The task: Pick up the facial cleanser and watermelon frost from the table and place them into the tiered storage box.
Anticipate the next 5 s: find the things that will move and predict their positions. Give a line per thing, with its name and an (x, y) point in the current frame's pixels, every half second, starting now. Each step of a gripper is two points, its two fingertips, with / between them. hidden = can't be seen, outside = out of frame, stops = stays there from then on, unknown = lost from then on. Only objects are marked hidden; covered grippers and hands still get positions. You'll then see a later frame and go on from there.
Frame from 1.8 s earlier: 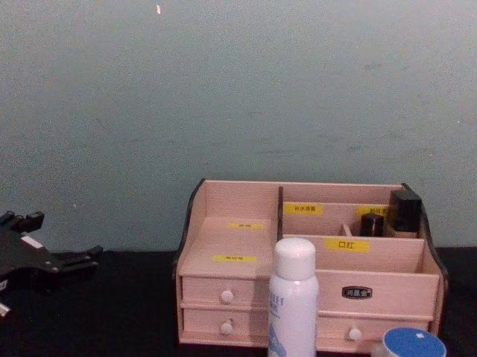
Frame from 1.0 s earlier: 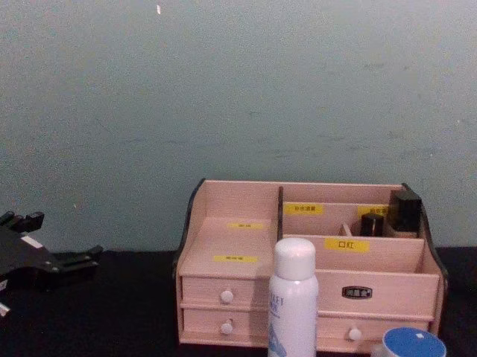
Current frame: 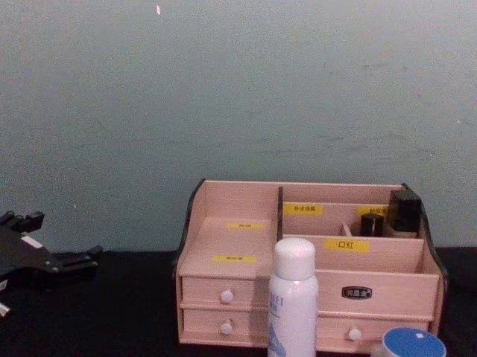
robot's right gripper: outside (468, 264)/outside (406, 321)/(459, 285) (361, 327)/(415, 290) (330, 313)/(384, 278) (304, 316)/(357, 281) (286, 317)/(338, 283) (273, 312)/(325, 279) (261, 315)/(314, 285) stops

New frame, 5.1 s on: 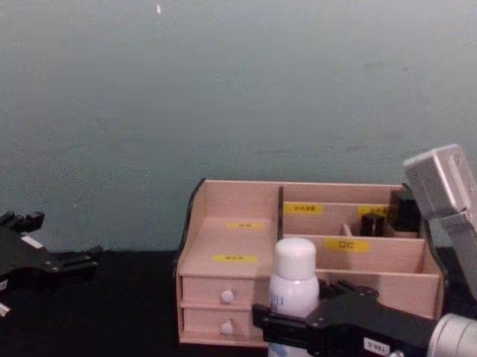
white spray bottle: (293, 311) (293, 311) (294, 310) (296, 308) (301, 301) (316, 235) (327, 170) (328, 153) (332, 157) (335, 163) (337, 170)
robot's right gripper: (259, 315)/(311, 287) (258, 315)/(311, 286) (263, 311)/(306, 288) (269, 308)/(300, 291) (272, 303)/(303, 286) (295, 229)/(327, 220) (303, 156)/(336, 153) (306, 140)/(338, 138) (310, 146)/(342, 145) (318, 153)/(348, 151) (318, 160)/(348, 158)

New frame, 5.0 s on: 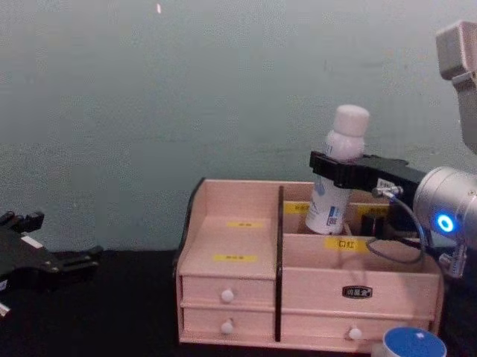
white spray bottle: (337, 170) (335, 185) (332, 200) (329, 210) (323, 213) (316, 212) stops
robot's right gripper: (318, 160)/(348, 158) (315, 175)/(345, 172) (310, 194)/(340, 190) (307, 206)/(336, 200) (307, 207)/(336, 202) (299, 209)/(344, 200) (301, 196)/(351, 186) (333, 167)/(387, 157) (395, 175)/(452, 160) (442, 216)/outside (468, 274)/outside

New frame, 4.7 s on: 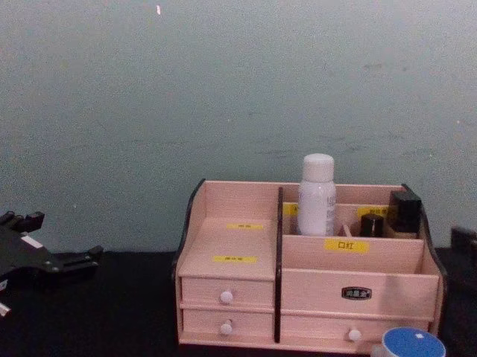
robot's right gripper: (458, 239)/outside (467, 296)/outside (459, 337)/outside outside (429, 356)/outside (425, 354)/(473, 319) outside/(469, 331) outside/(467, 339) outside/(462, 346) outside/(457, 347) outside/(457, 347)

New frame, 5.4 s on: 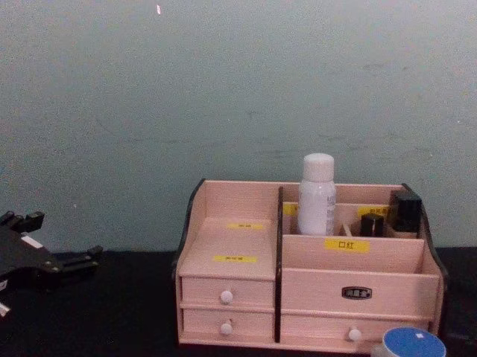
robot's right gripper: outside/(454, 345) outside/(449, 342) outside/(447, 341) outside/(450, 340) outside/(448, 341) outside/(448, 342) outside/(445, 343) outside/(440, 346) outside/(440, 346) outside/(441, 337) (406, 356)/(438, 333)

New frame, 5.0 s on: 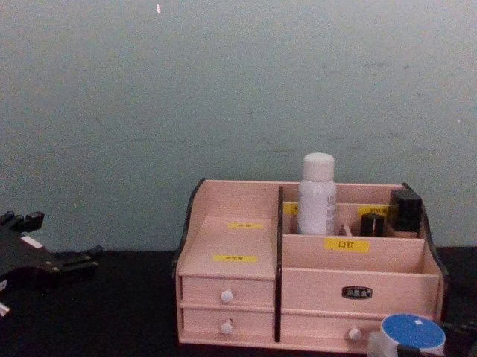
clear jar with blue lid: (405, 354) (391, 349) (359, 321) (326, 282) (295, 246) (271, 226) (255, 217) (247, 219) (239, 222) (235, 226) (233, 230)
robot's right gripper: (406, 356)/(438, 333) (392, 350)/(422, 326) (356, 319)/(387, 296) (317, 274)/(349, 255) (289, 240)/(322, 223) (262, 218)/(295, 203) (247, 209)/(280, 196) (240, 208)/(272, 197) (231, 213)/(263, 203) (224, 217)/(256, 208) (224, 221)/(256, 212)

